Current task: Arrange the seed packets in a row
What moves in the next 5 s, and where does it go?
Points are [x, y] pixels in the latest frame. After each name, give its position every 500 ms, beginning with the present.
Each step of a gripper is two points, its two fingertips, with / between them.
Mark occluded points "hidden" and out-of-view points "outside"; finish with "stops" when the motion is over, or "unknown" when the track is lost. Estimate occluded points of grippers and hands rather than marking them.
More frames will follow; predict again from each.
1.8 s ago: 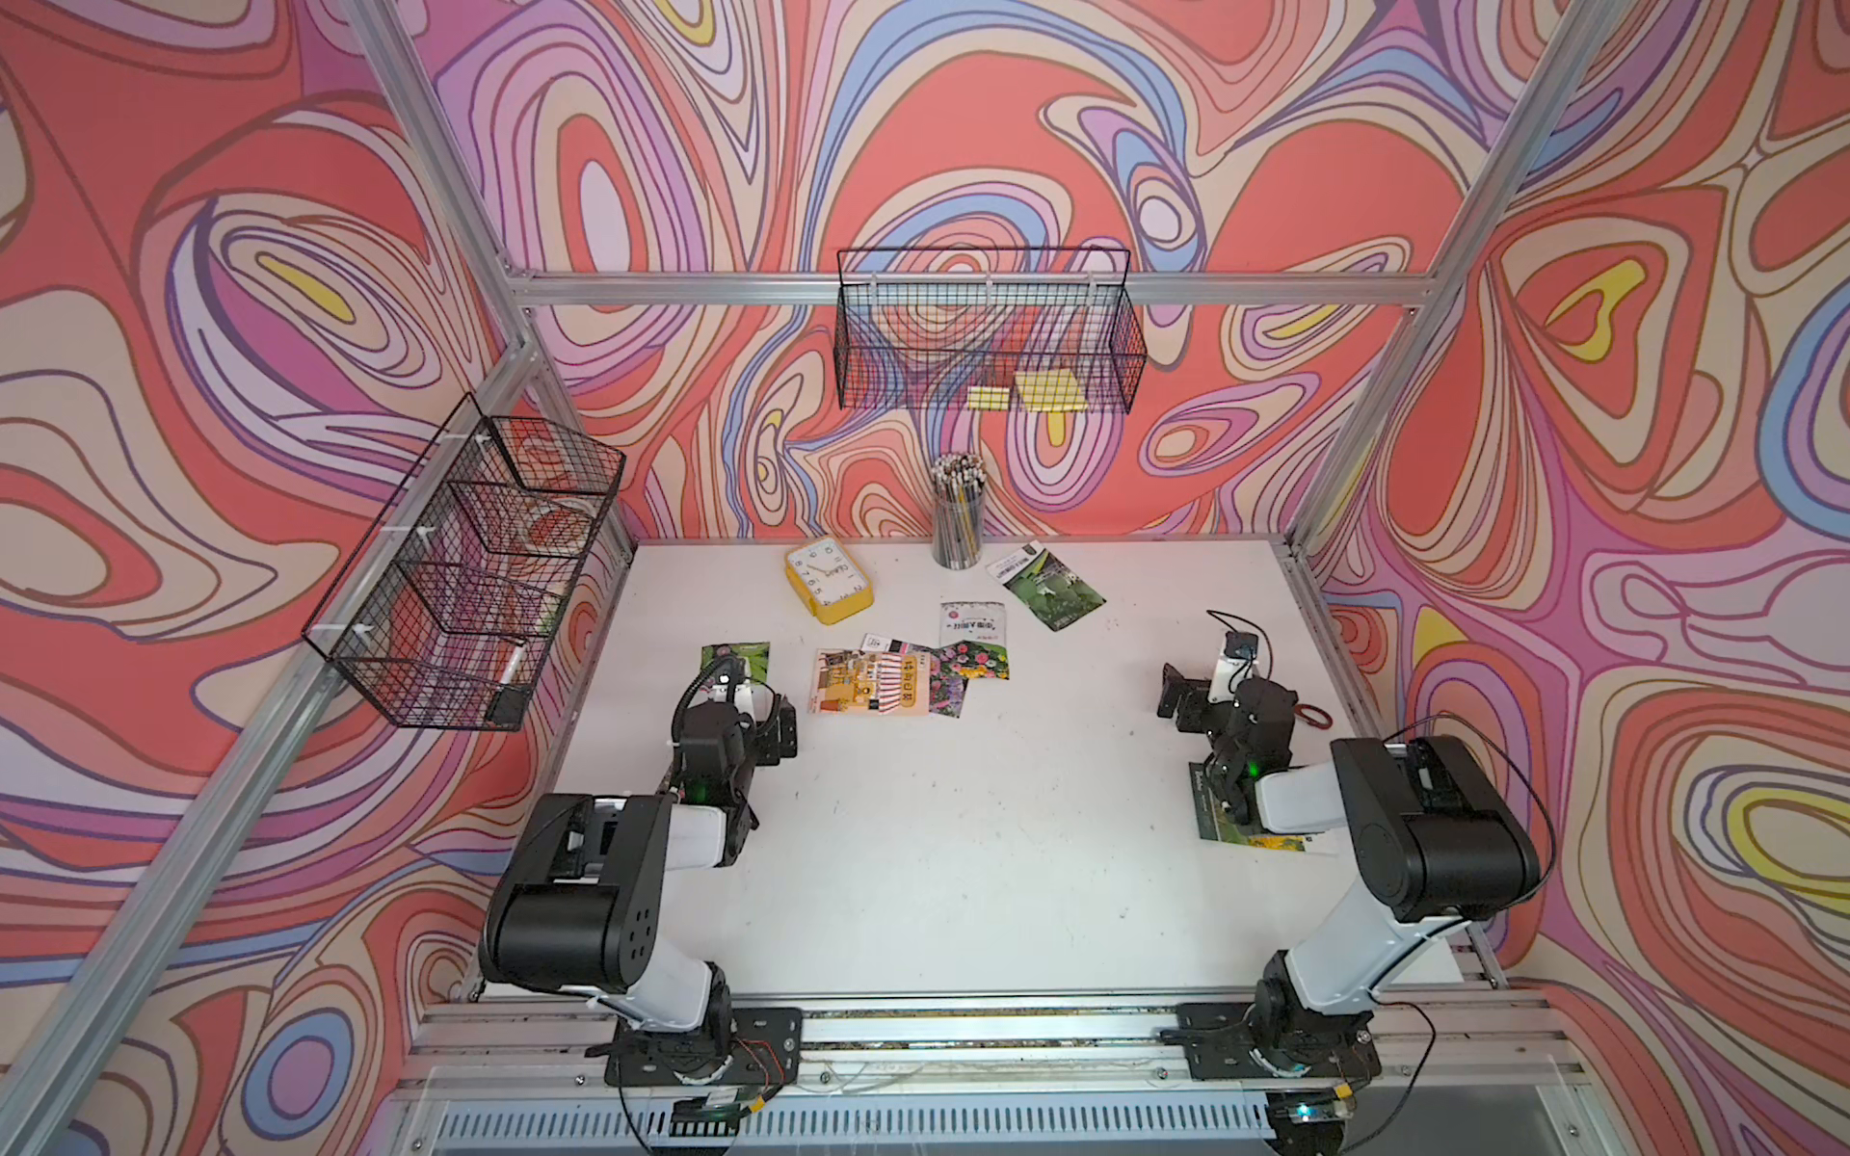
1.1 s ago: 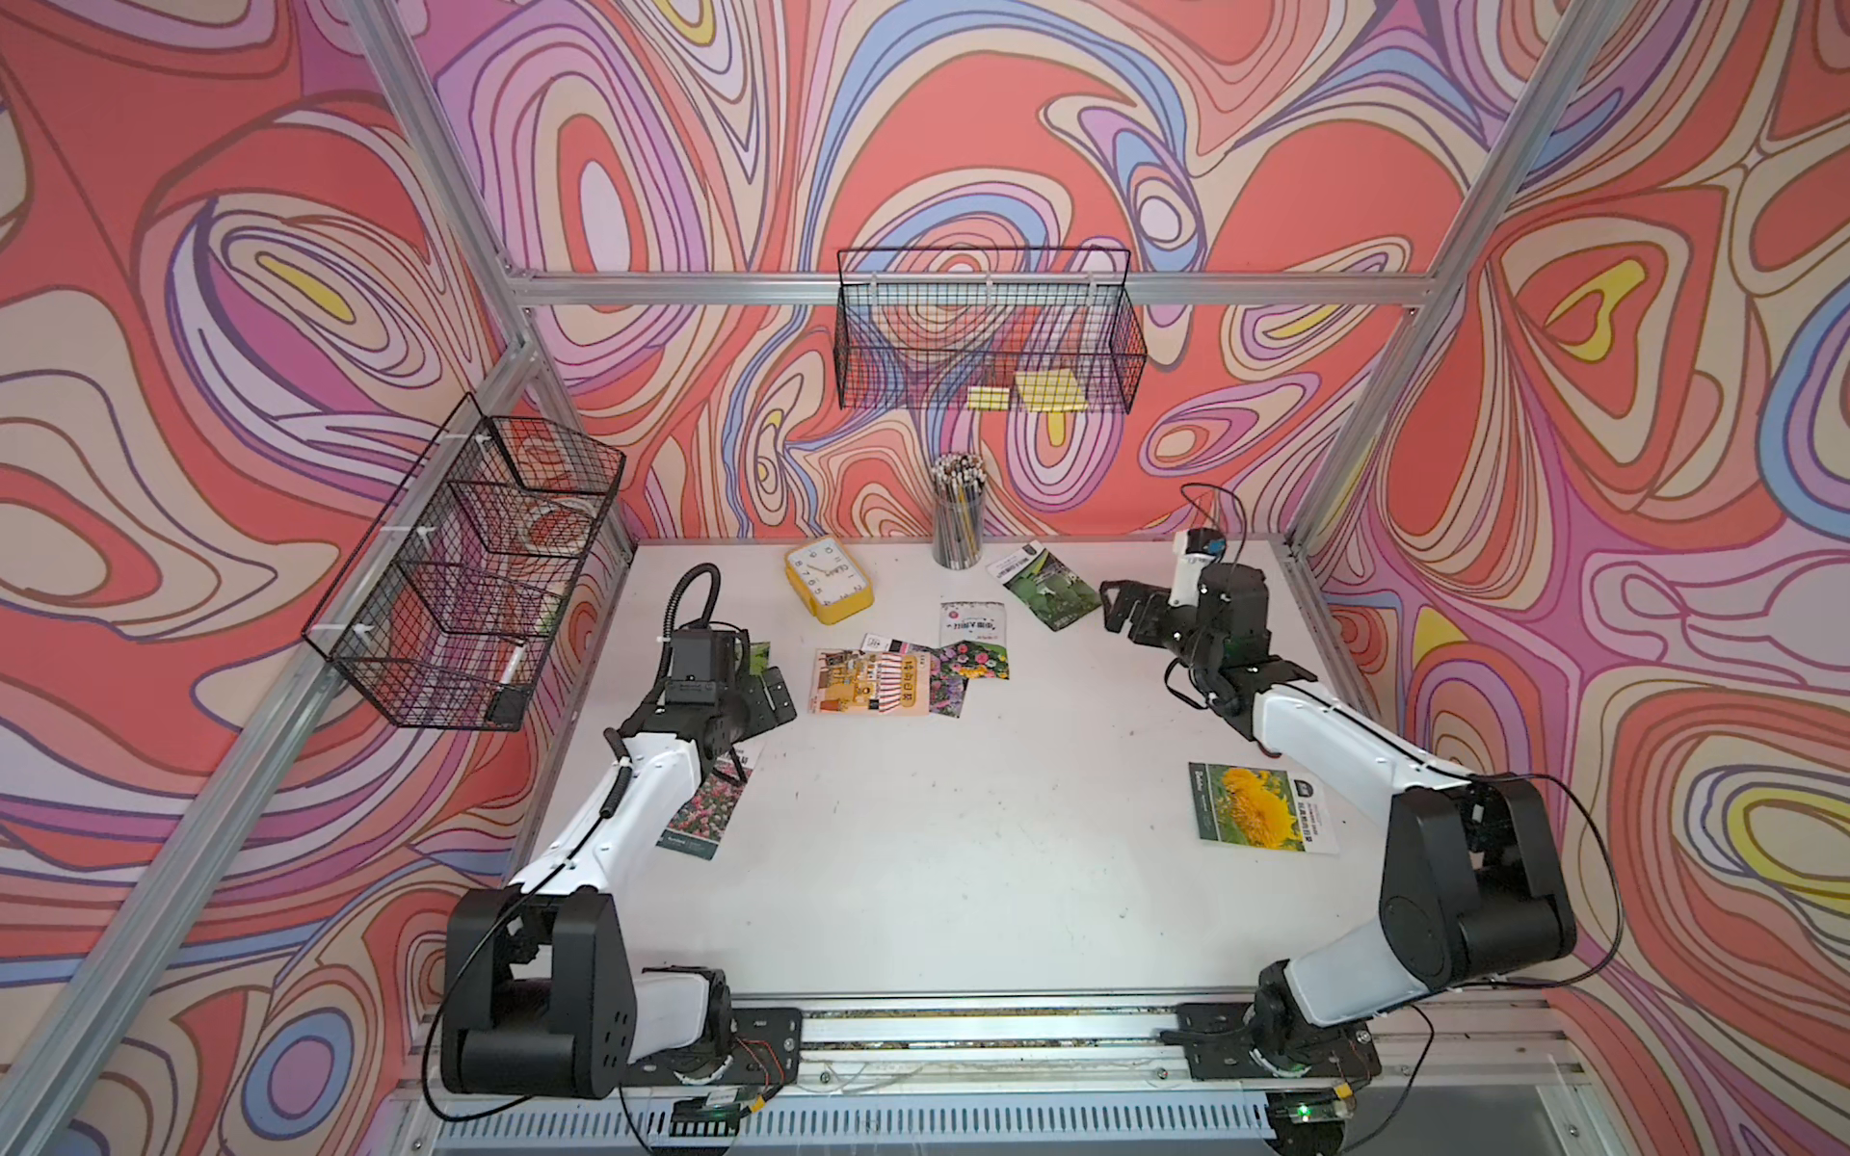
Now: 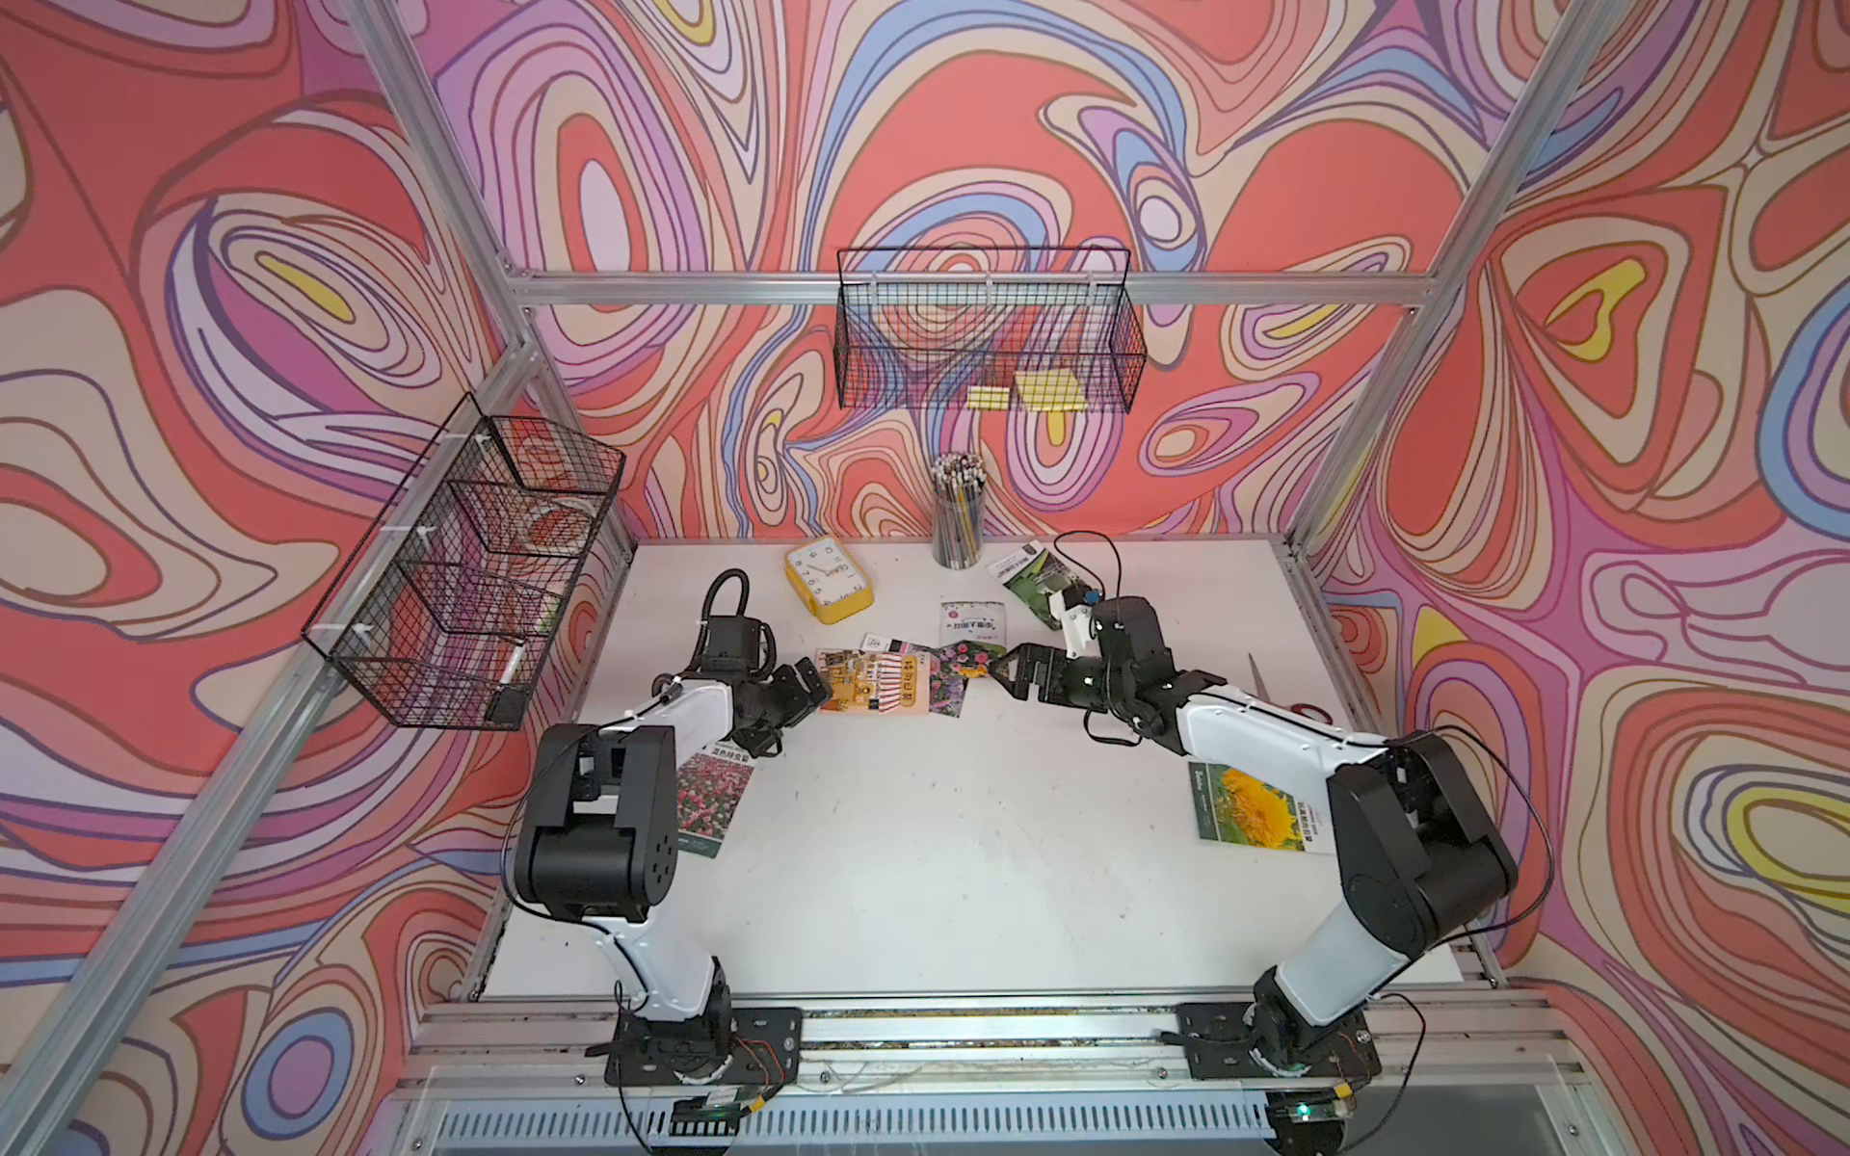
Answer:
pink flower-field seed packet: [705, 801] [705, 801] [705, 801] [787, 788] [882, 780] [882, 780] [893, 777] [915, 778] [883, 790] [762, 793] [697, 840]
robot's left gripper: [783, 733]/[831, 693] [741, 713]/[806, 684] [698, 763]/[762, 732] [774, 756]/[826, 719] [884, 741]/[935, 706] [809, 766]/[872, 744] [859, 759]/[907, 726] [880, 767]/[926, 733] [830, 718]/[893, 688] [731, 732]/[804, 697] [718, 728]/[791, 692]
robot's right gripper: [989, 668]/[1038, 676] [970, 688]/[1018, 697] [967, 686]/[1015, 695] [957, 695]/[1002, 708] [936, 728]/[978, 755] [912, 756]/[957, 790] [897, 741]/[936, 773] [919, 757]/[930, 765] [884, 773]/[885, 774] [754, 751]/[755, 752] [704, 806]/[705, 806]

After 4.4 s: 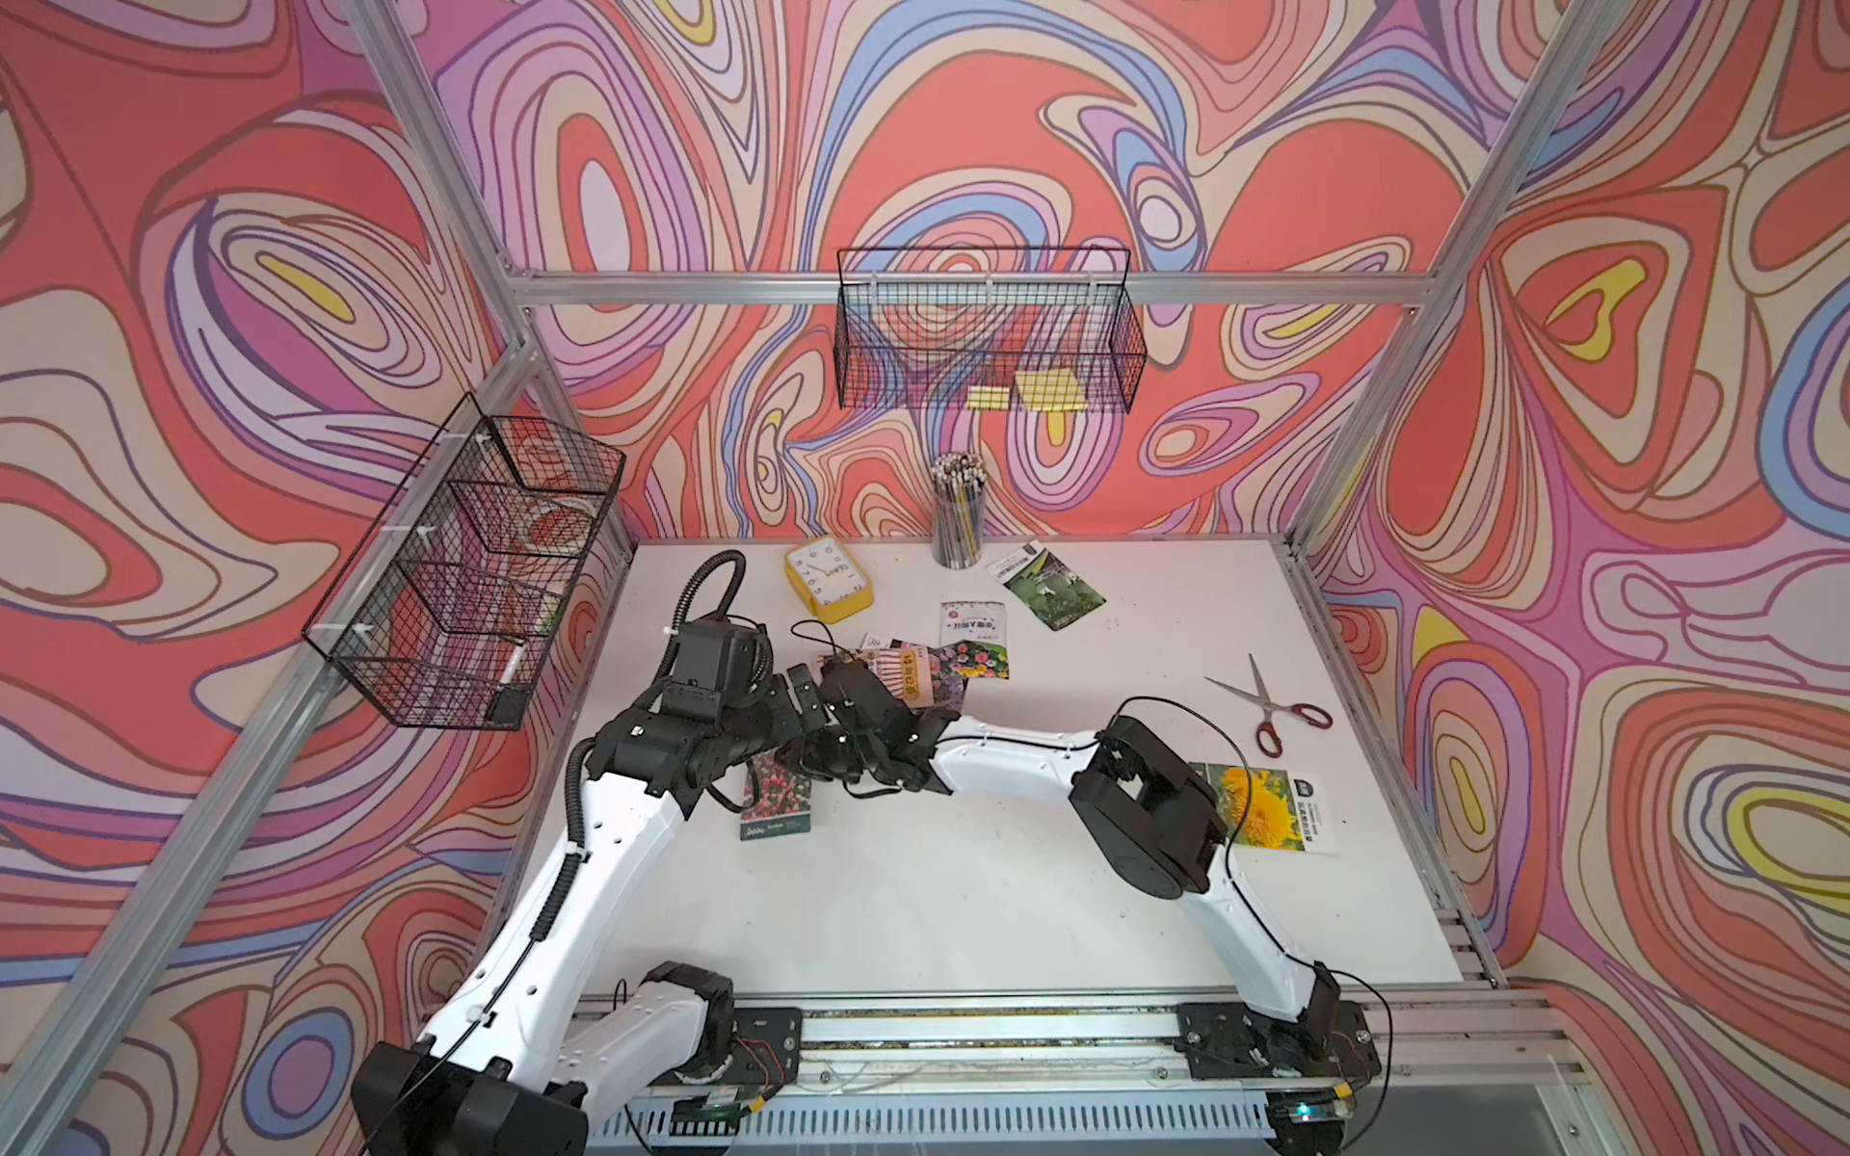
pink flower-field seed packet: [775, 783] [710, 831] [682, 858] stops
green and white mimosa seed packet: hidden [731, 682] [731, 682] [731, 682] [731, 682] [731, 682] [745, 682] [793, 682] [818, 699] [818, 757] [793, 804]
robot's left gripper: [748, 725]/[820, 693] [708, 740]/[783, 703] [728, 719]/[799, 684] [717, 702]/[785, 662] [717, 695]/[769, 649] [695, 686]/[742, 644] [708, 676]/[754, 636] [760, 679]/[796, 643] [780, 689]/[818, 654] [752, 696]/[803, 661] [723, 716]/[790, 677]
robot's right gripper: [774, 758]/[776, 758] [714, 772]/[715, 773] [665, 814]/[705, 827] [715, 802]/[769, 810] [784, 698]/[830, 712] [751, 687]/[789, 702] [745, 670]/[782, 689] [792, 679]/[807, 689] [836, 693]/[838, 694] [835, 747]/[837, 747] [799, 852]/[800, 852]

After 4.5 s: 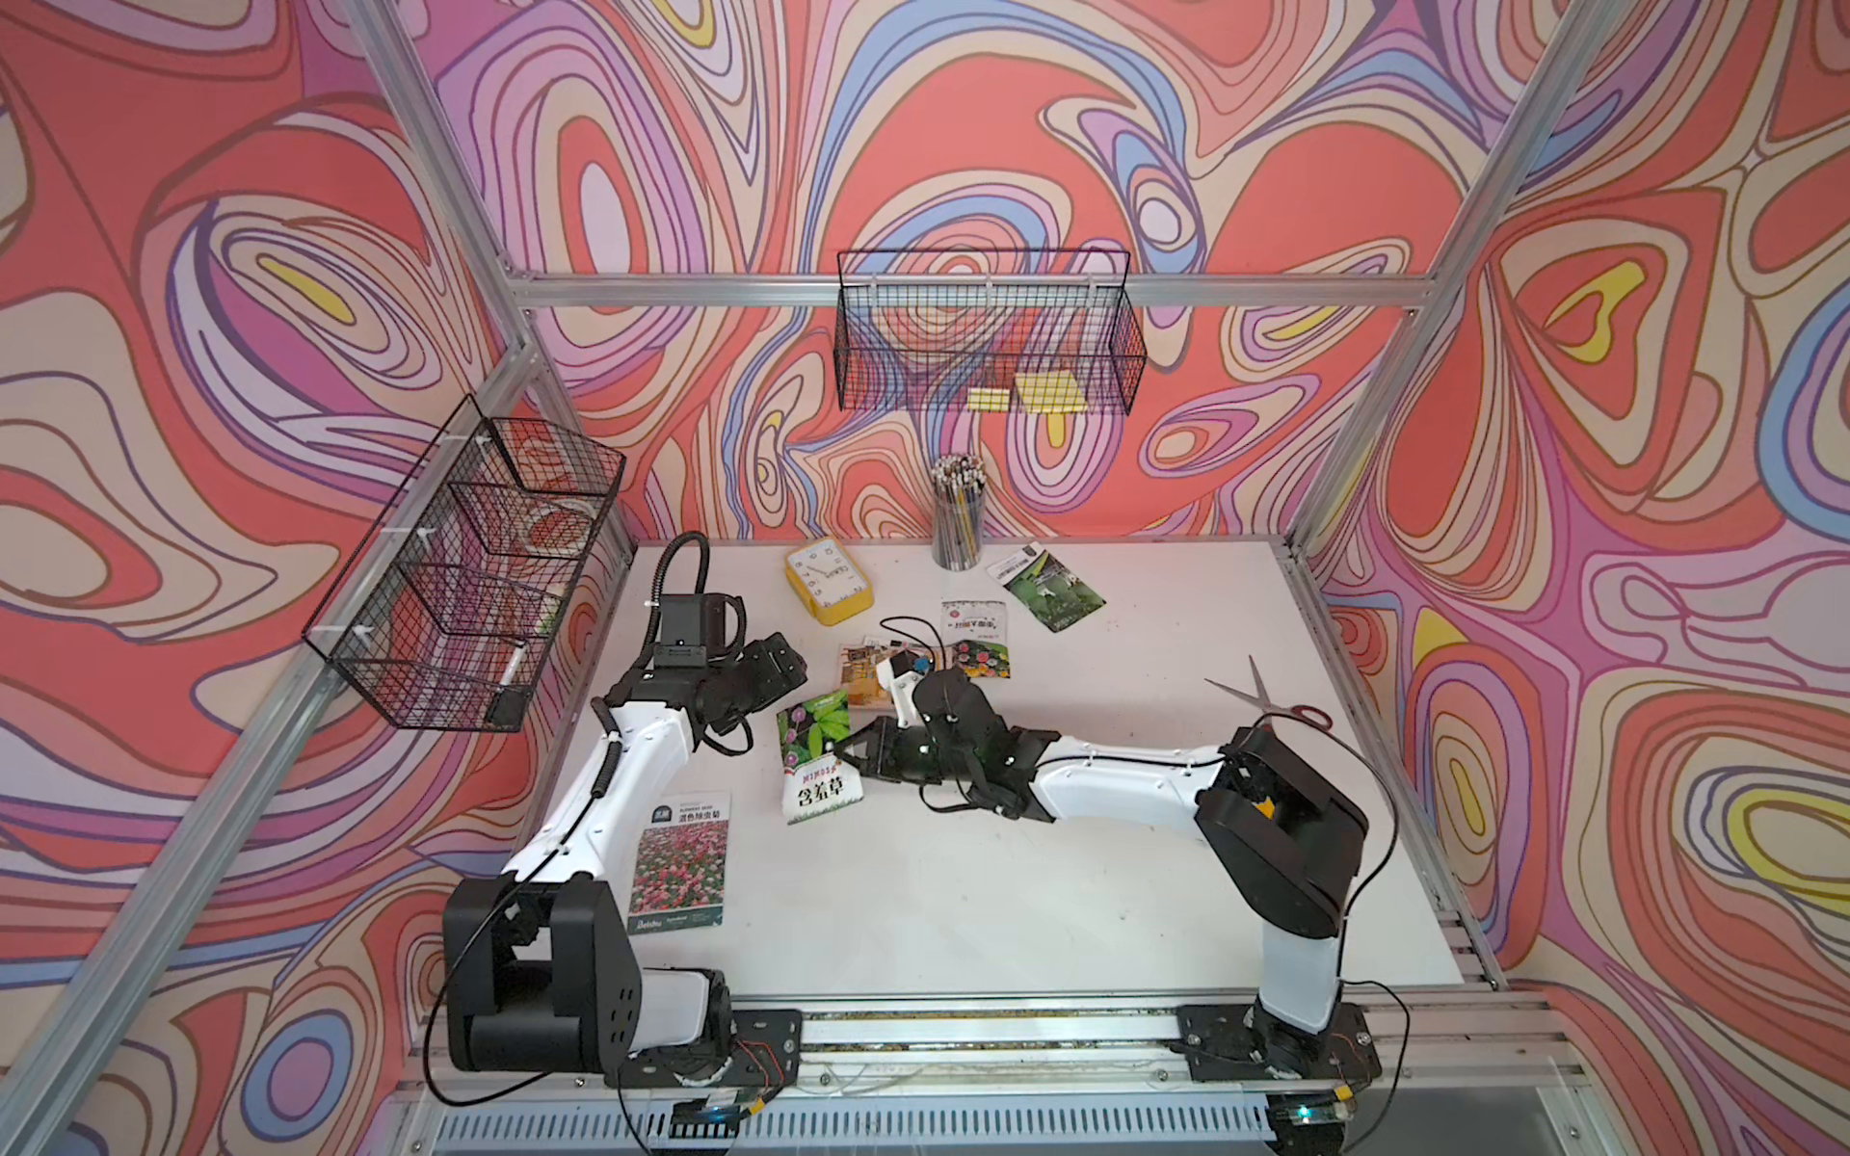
green and white mimosa seed packet: [818, 757] [793, 804] [768, 851] [760, 870] stops
orange striped seed packet: [893, 673] [893, 673] [893, 673] [893, 673] [893, 673] [893, 673] [893, 673] [893, 673] [896, 673] [925, 679] [938, 661]
robot's left gripper: [752, 696]/[803, 661] [723, 716]/[790, 677] [718, 734]/[786, 695] [717, 741]/[786, 702] [719, 745]/[788, 706] [724, 747]/[792, 710] [778, 727]/[836, 690] [811, 680]/[863, 649] [844, 676]/[884, 648] [877, 688]/[885, 682] [896, 682]/[898, 681]
robot's right gripper: [835, 747]/[837, 747] [799, 852]/[800, 852] [787, 858]/[788, 859] [781, 864]/[782, 864] [777, 858]/[786, 859] [775, 855]/[827, 860] [905, 686]/[963, 704] [923, 635]/[971, 655] [916, 649]/[949, 670] [960, 654]/[972, 666] [986, 650]/[1008, 675]

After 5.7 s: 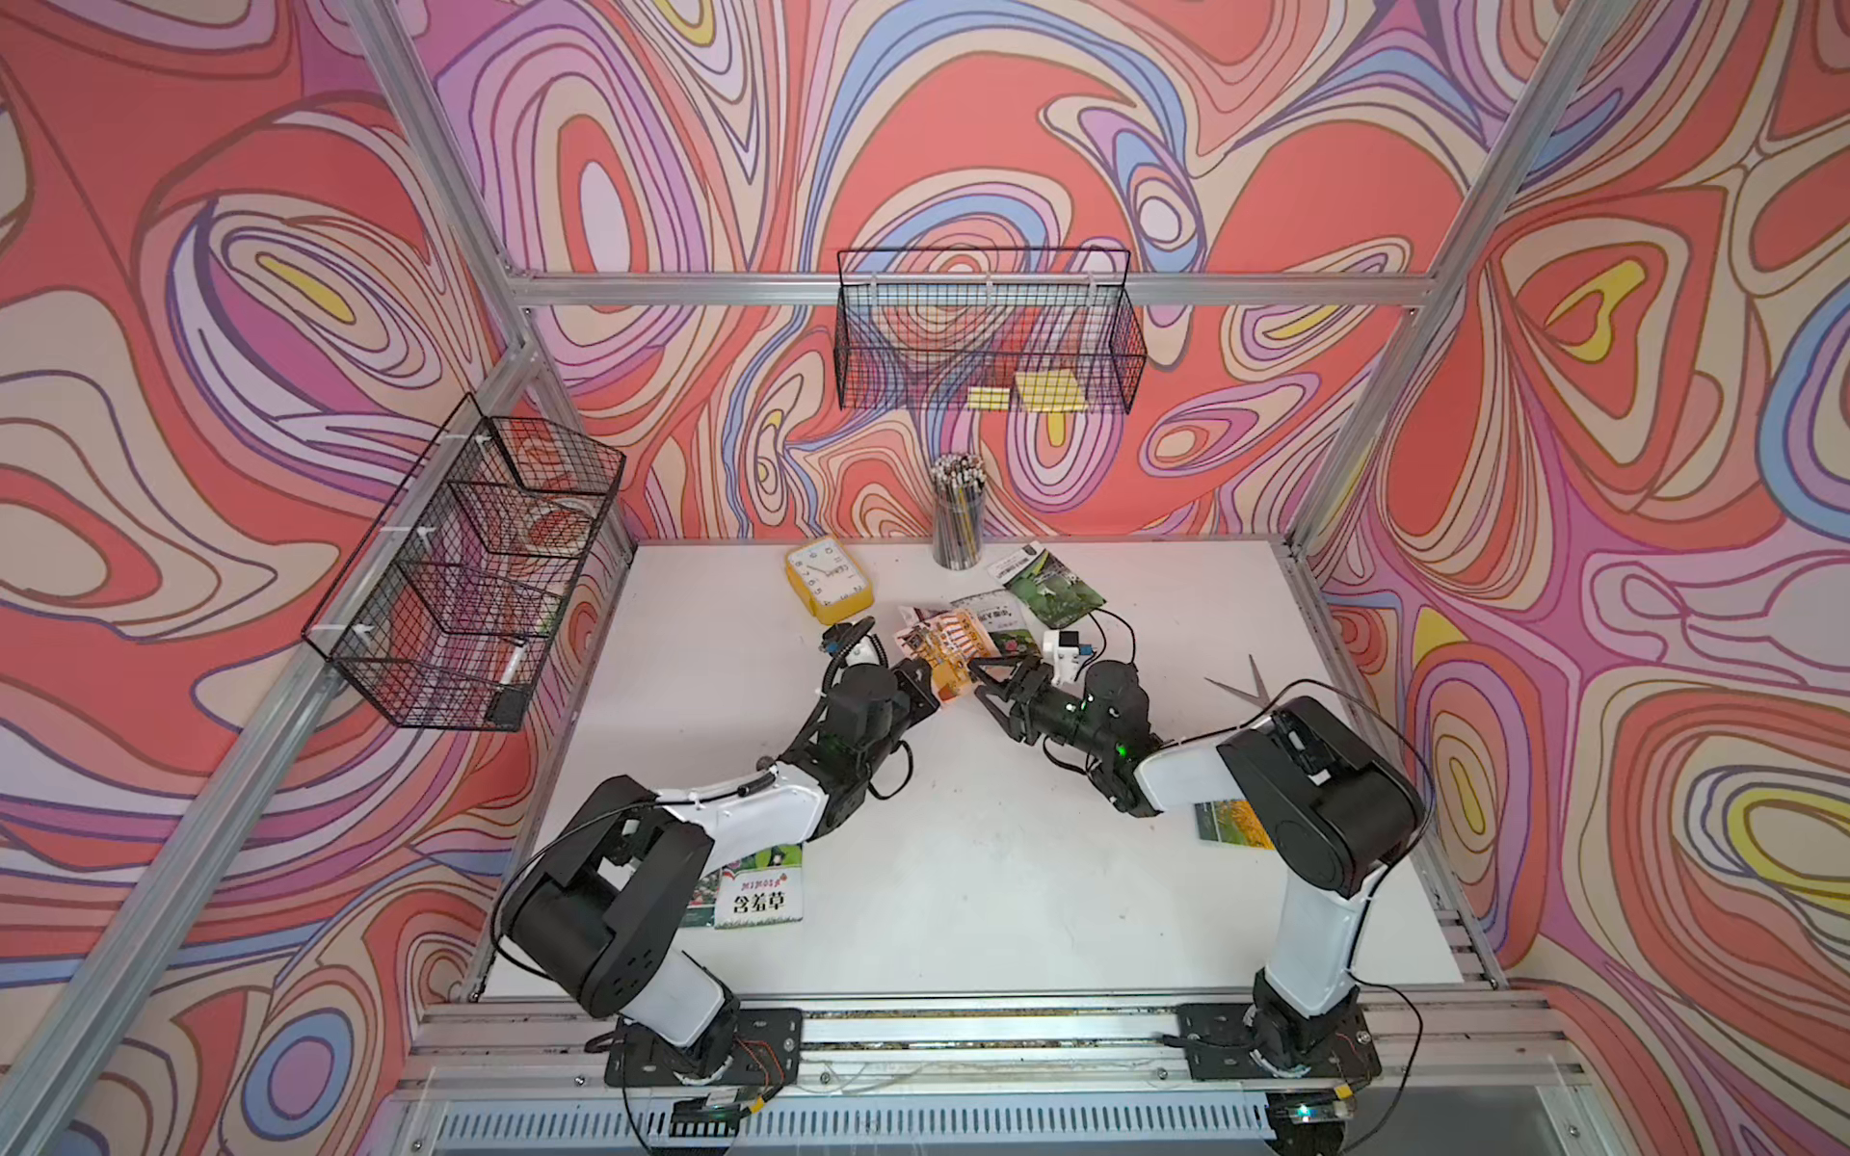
orange striped seed packet: [945, 647] [948, 643] [955, 642] [959, 662] [957, 696] [887, 822] [859, 847] stops
purple and magenta flower seed packet: [942, 647] [941, 646] [941, 644] [947, 660] [954, 685] stops
robot's left gripper: [925, 663]/[927, 662] [925, 660]/[927, 658] [928, 662]/[929, 661] [922, 675]/[936, 666] [829, 676]/[888, 648] [798, 692]/[859, 662] [794, 701]/[855, 671] [795, 702]/[856, 673] [795, 703]/[856, 673] [812, 708]/[878, 680] [872, 663]/[932, 646]
robot's right gripper: [971, 661]/[976, 688] [967, 663]/[969, 687] [964, 663]/[966, 685] [962, 672]/[962, 673] [971, 710]/[972, 711] [896, 842]/[898, 842] [877, 855]/[878, 855] [868, 857]/[869, 857] [853, 850]/[880, 861] [900, 804]/[955, 812] [975, 694]/[1023, 719]

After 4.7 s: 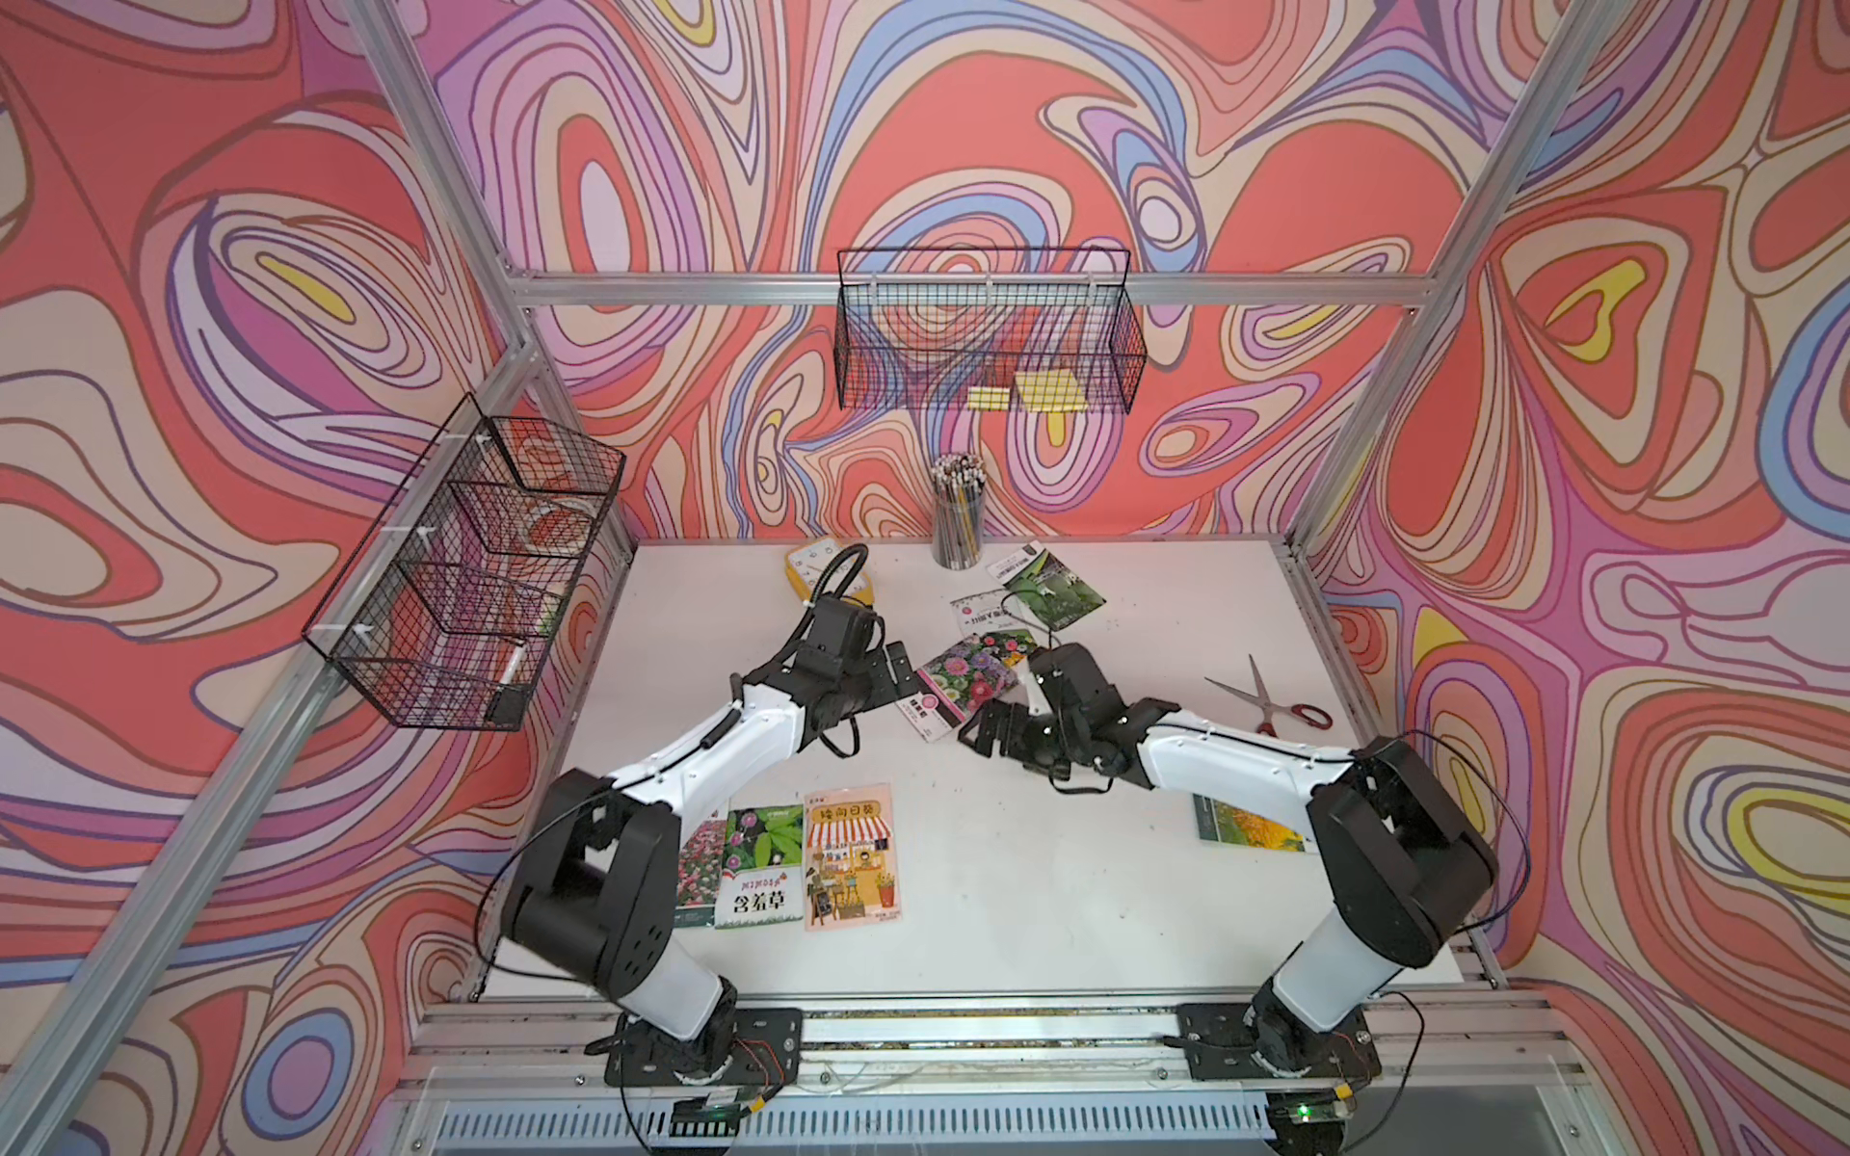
purple and magenta flower seed packet: [954, 685] [947, 687] [942, 688] [970, 674] [985, 684] [983, 728] [956, 811] [942, 839] stops
robot's left gripper: [843, 691]/[906, 668] [867, 668]/[921, 648] [903, 672]/[947, 647] [935, 696]/[970, 670] [926, 715]/[962, 688] [901, 703]/[945, 677] stops
robot's right gripper: [958, 736]/[1012, 754] [965, 689]/[1009, 715] [950, 670]/[982, 698] [965, 687]/[979, 701] [1000, 703]/[1001, 704] [995, 761]/[996, 761] [978, 855]/[979, 855] [965, 862]/[966, 862] [963, 864]/[964, 865] [953, 868]/[983, 876] [988, 768]/[1051, 779]

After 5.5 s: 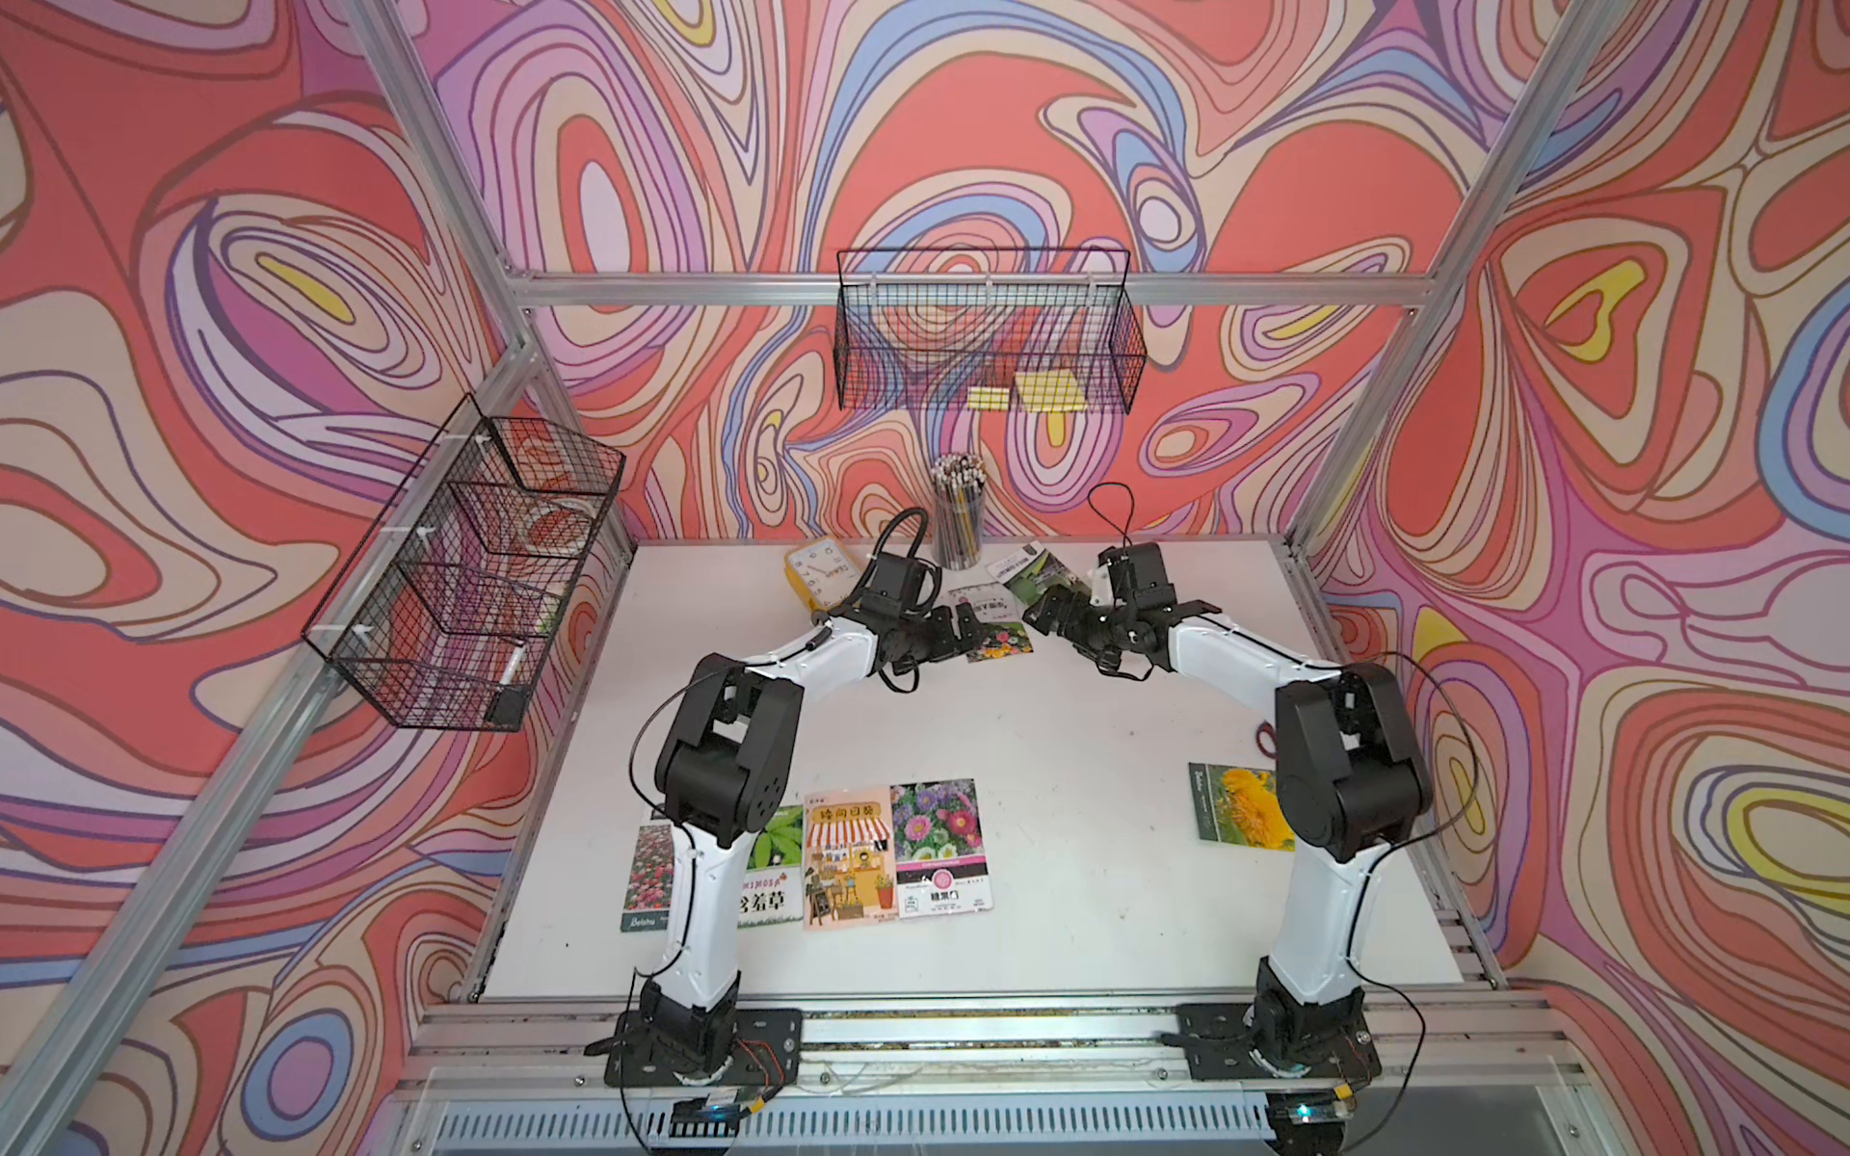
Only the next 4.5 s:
white seed packet with multicolored flowers: [991, 621] [991, 621] [995, 627] [1016, 638] [1033, 643] [1044, 638] [1035, 633] [1019, 650] [1045, 670] [1046, 673]
robot's left gripper: [931, 650]/[985, 632] [934, 627]/[980, 604] [963, 624]/[1001, 595] [970, 652]/[1006, 622] [984, 715]/[1017, 676] [1024, 682]/[1043, 657] [1037, 659]/[1038, 658] [1000, 666]/[1001, 665] [1008, 682]/[1009, 682] [978, 694]/[1009, 670]
robot's right gripper: [1025, 615]/[1072, 641] [989, 583]/[1027, 607] [988, 581]/[1012, 611] [1007, 639]/[1008, 641] [1033, 615]/[1034, 616] [1038, 621]/[1038, 623] [1043, 622]/[1052, 645] [1092, 623]/[1120, 646] [1075, 651]/[1086, 669] [1085, 651]/[1085, 652]

